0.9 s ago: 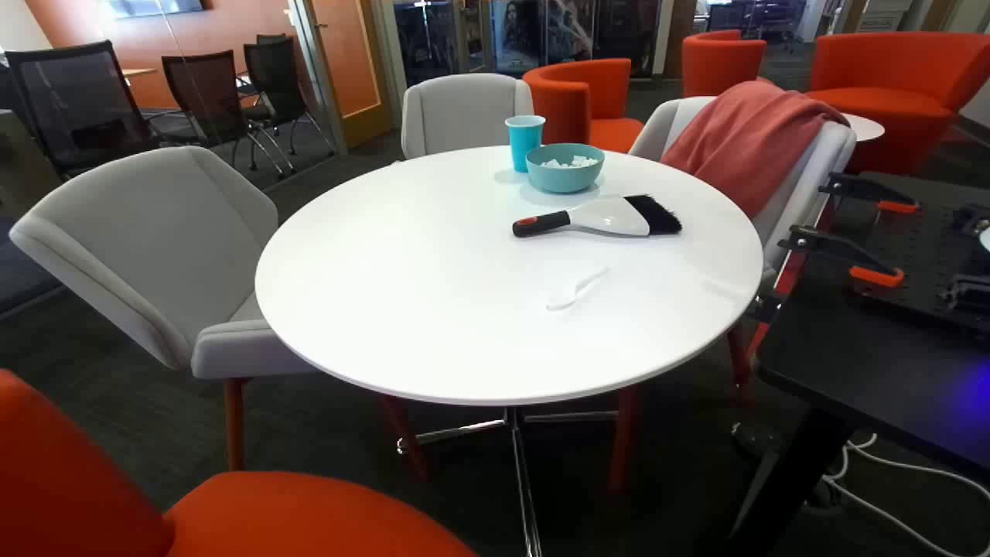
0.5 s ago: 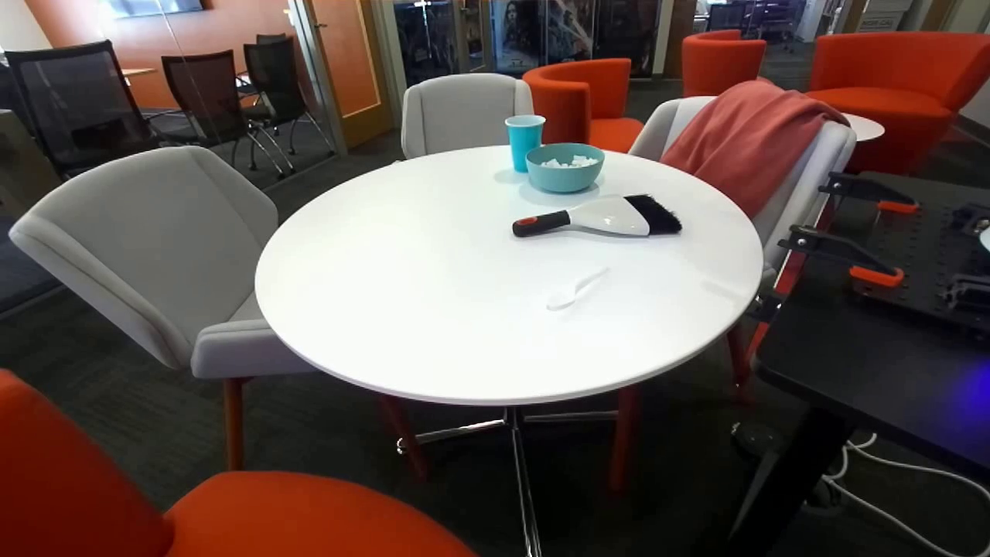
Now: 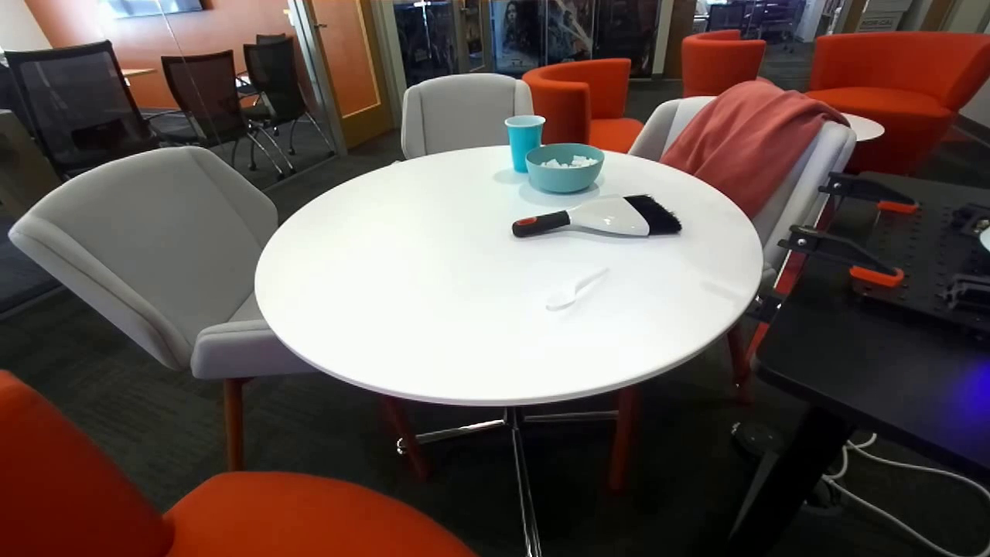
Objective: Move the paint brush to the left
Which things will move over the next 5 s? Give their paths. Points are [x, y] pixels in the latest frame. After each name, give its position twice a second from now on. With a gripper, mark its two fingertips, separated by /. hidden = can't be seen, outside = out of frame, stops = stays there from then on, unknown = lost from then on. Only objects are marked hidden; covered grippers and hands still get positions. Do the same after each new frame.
gripper: outside outside outside outside [713, 56]/[686, 60] [723, 86]/[677, 91] [680, 112]/[640, 106] [624, 166]/[594, 150] [602, 177]/[576, 161] [598, 188]/[572, 172] [582, 199]/[559, 180]

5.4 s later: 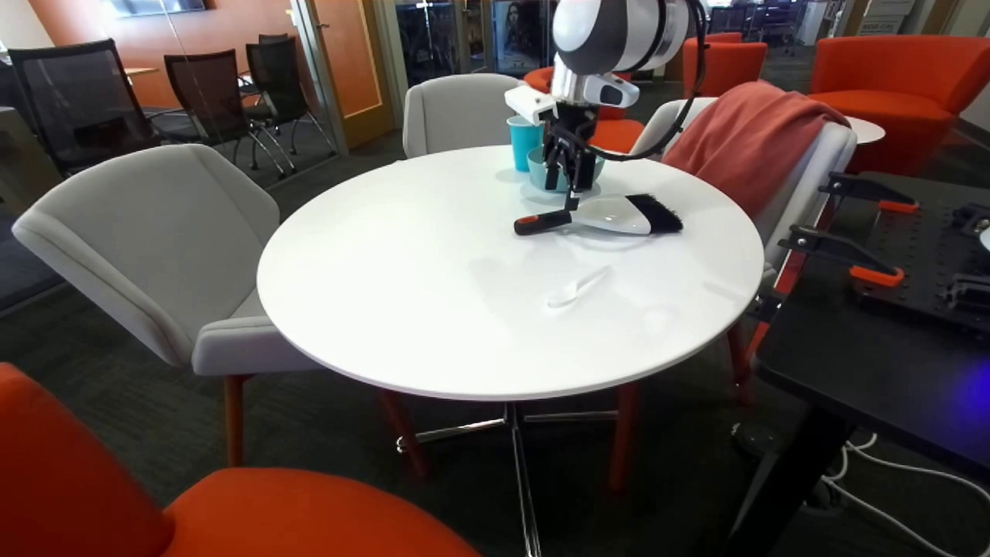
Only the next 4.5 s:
white brush with black handle: [603, 218] [601, 216] [600, 214] [578, 222] [554, 235] [548, 236] [523, 232] [480, 230] [461, 231] [459, 232]
gripper: [571, 209]/[551, 189] [564, 217]/[546, 198] [558, 222]/[550, 213] [539, 229]/[531, 221] [513, 249]/[498, 242] [523, 250]/[504, 245] [514, 249]/[495, 244] [448, 238]/[430, 231] [433, 253]/[413, 247] [426, 230]/[378, 217]

